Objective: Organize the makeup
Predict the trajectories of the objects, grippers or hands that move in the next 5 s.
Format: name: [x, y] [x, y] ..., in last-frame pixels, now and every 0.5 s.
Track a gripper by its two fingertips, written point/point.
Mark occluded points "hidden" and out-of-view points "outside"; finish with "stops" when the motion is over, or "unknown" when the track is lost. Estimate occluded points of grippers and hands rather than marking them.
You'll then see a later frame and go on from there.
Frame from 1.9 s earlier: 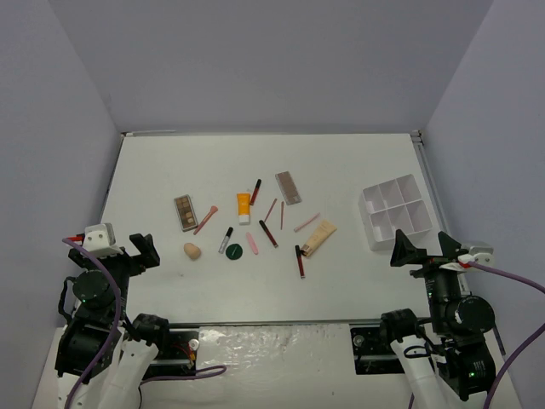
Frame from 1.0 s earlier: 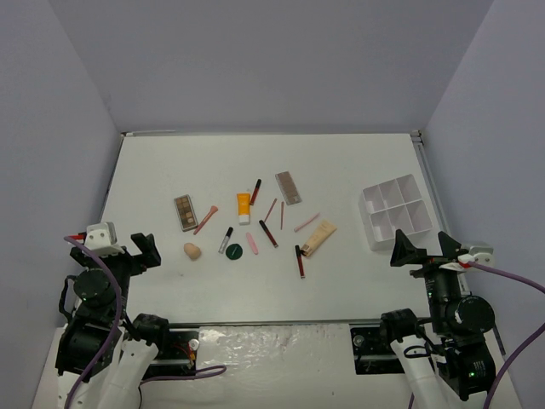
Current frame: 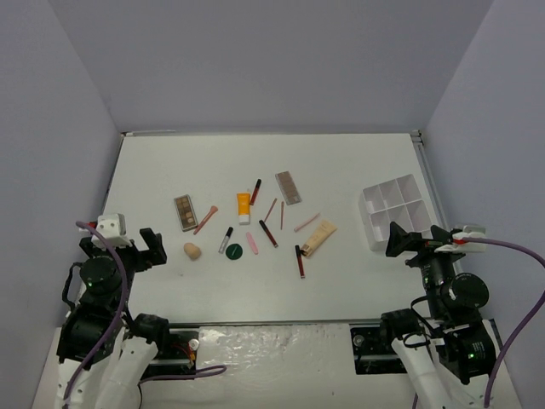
beige foundation tube: [318, 239] [318, 239] [318, 239] [318, 239] hidden hidden hidden [342, 217] [341, 217] [348, 217] [355, 216]
robot's left gripper: [121, 239]/[159, 234] [177, 197]/[210, 201] [277, 214]/[303, 229] [301, 234]/[319, 245] [305, 242]/[320, 252] [311, 246]/[317, 250] [315, 229]/[321, 235] [325, 228]/[331, 236] [330, 224]/[335, 232] [333, 223]/[338, 231] [330, 216]/[343, 236]
robot's right gripper: [393, 222]/[432, 224] [391, 224]/[430, 226] [393, 226]/[432, 228] [393, 226]/[432, 229] [393, 226]/[432, 229] [394, 227]/[433, 229] [400, 197]/[442, 198] [358, 193]/[390, 187] [343, 203]/[367, 195] [340, 212]/[356, 207] [349, 211]/[353, 209]

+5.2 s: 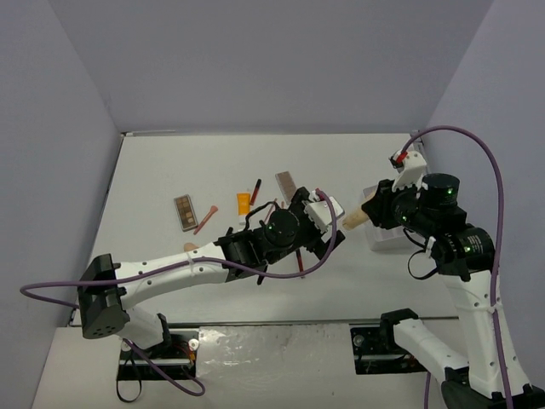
beige foundation tube: [359, 216] [389, 195] [407, 181] [413, 178] [410, 181] [408, 186] stops
robot's left gripper: [319, 207]/[341, 234] [225, 189]/[259, 200] [147, 210]/[187, 213] [144, 222]/[182, 224] [145, 222]/[183, 224] [147, 222]/[184, 225] [148, 222]/[185, 225] [149, 222]/[186, 225] [152, 222]/[188, 226] [166, 224]/[200, 228] [204, 207]/[234, 206]
robot's right gripper: [364, 205]/[369, 204] [394, 177]/[400, 176] [412, 165]/[418, 165] [417, 167]/[422, 167] [414, 167]/[419, 167] [409, 174]/[414, 174] [405, 179]/[410, 179] [401, 182]/[412, 182] [401, 156]/[435, 158] [373, 179]/[407, 184] [379, 193]/[413, 199]

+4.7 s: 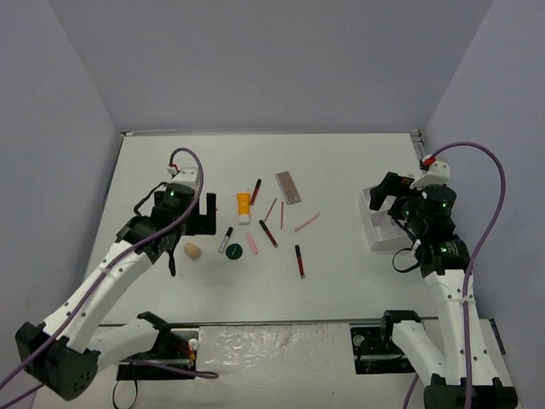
orange tube with white cap: [244, 208] [244, 208] [244, 208] [244, 208] [244, 206] [278, 203] [308, 204] [325, 205] [333, 204] [357, 193] [394, 187]
robot's left gripper: [178, 218]/[212, 220] [215, 207]/[243, 206] [228, 212]/[252, 211] [235, 215]/[251, 215] [239, 214]/[248, 214] [266, 193]/[275, 197] [300, 218]/[307, 227] [315, 209]/[322, 219] [318, 209]/[324, 219] [281, 192]/[307, 215] [176, 198]/[211, 202]
robot's right gripper: [372, 190]/[405, 196] [377, 199]/[411, 205] [375, 203]/[408, 208] [374, 205]/[408, 210] [373, 207]/[407, 211] [355, 194]/[385, 188] [330, 199]/[350, 190] [327, 204]/[340, 197] [332, 201]/[334, 200] [350, 192]/[353, 191] [397, 173]/[400, 173]

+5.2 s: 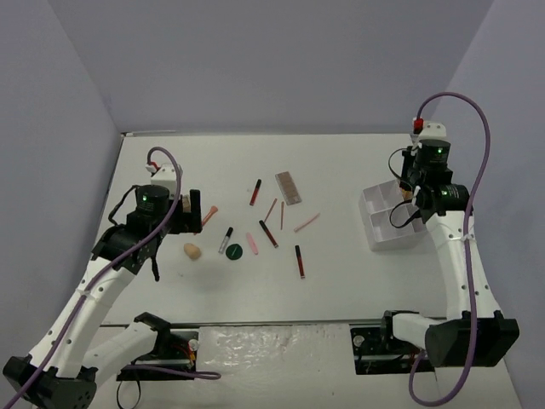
orange tube with white cap: [408, 187] [419, 182] [415, 187] [412, 191] stops
brown eyeshadow palette: [186, 213] [186, 213] [186, 213] [186, 213] [186, 213] [186, 213] [186, 213] [186, 213] [186, 213] [185, 213] [208, 201]
robot's left gripper: [165, 212]/[200, 214] [159, 219]/[194, 220] [157, 219]/[192, 220] [157, 219]/[192, 220] [156, 219]/[191, 220] [156, 221]/[190, 220] [162, 219]/[194, 214] [170, 215]/[200, 210] [175, 222]/[200, 216] [181, 220]/[194, 216] [185, 187]/[200, 186]
robot's right gripper: [410, 174]/[413, 174] [425, 173]/[429, 173] [421, 176]/[424, 177] [418, 179]/[421, 179] [408, 179]/[426, 182] [403, 159]/[437, 168] [380, 187]/[415, 191] [371, 203]/[406, 202] [371, 206]/[407, 204] [372, 207]/[409, 205] [362, 207]/[397, 201]

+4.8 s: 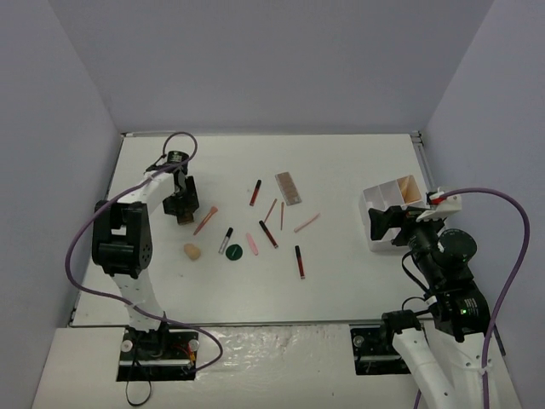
brown eyeshadow palette: [182, 207] [246, 191] [297, 195] [322, 206] [328, 209] [334, 210] [365, 192] [388, 188] [407, 193] [422, 205] [422, 215]
robot's left gripper: [179, 212]/[193, 209] [236, 179]/[250, 186] [288, 208]/[299, 221] [303, 205]/[313, 220] [308, 210]/[318, 226] [299, 198]/[320, 228] [215, 185]/[247, 197] [166, 217]/[201, 223] [160, 219]/[196, 223] [154, 218]/[190, 222] [152, 218]/[188, 222]
robot's right gripper: [370, 208]/[407, 205] [342, 200]/[370, 190] [329, 195]/[350, 184] [325, 199]/[340, 192] [330, 198]/[332, 197] [338, 198]/[341, 197] [372, 181]/[376, 180] [393, 173]/[397, 173] [413, 182]/[417, 182] [418, 194]/[423, 193] [422, 202]/[426, 201]

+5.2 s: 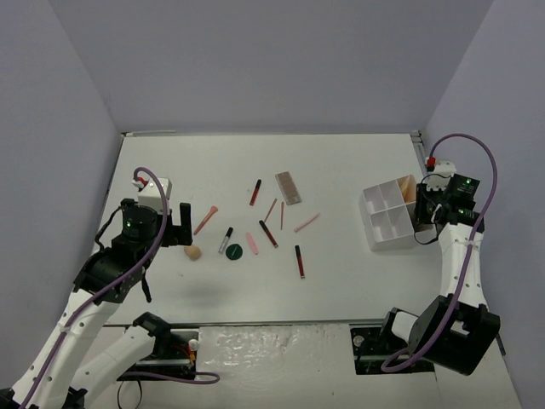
pink eyeshadow palette: [288, 187] [288, 187] [288, 187] [288, 187] hidden hidden hidden hidden hidden hidden [314, 170]
robot's left gripper: [151, 218]/[188, 221] [153, 219]/[190, 223] [189, 213]/[221, 215] [229, 198]/[261, 196] [273, 196]/[301, 191] [277, 196]/[304, 193] [278, 196]/[300, 194] [280, 195]/[298, 193] [281, 190]/[294, 189] [285, 182]/[298, 186] [311, 185]/[322, 197]
robot's right gripper: [416, 211]/[425, 210] [411, 190]/[442, 191] [392, 186]/[429, 190] [374, 196]/[408, 198] [368, 207]/[403, 207] [366, 212]/[401, 210] [366, 213]/[400, 211] [366, 213]/[400, 211] [366, 213]/[400, 211] [365, 204]/[400, 202] [343, 195]/[371, 187]

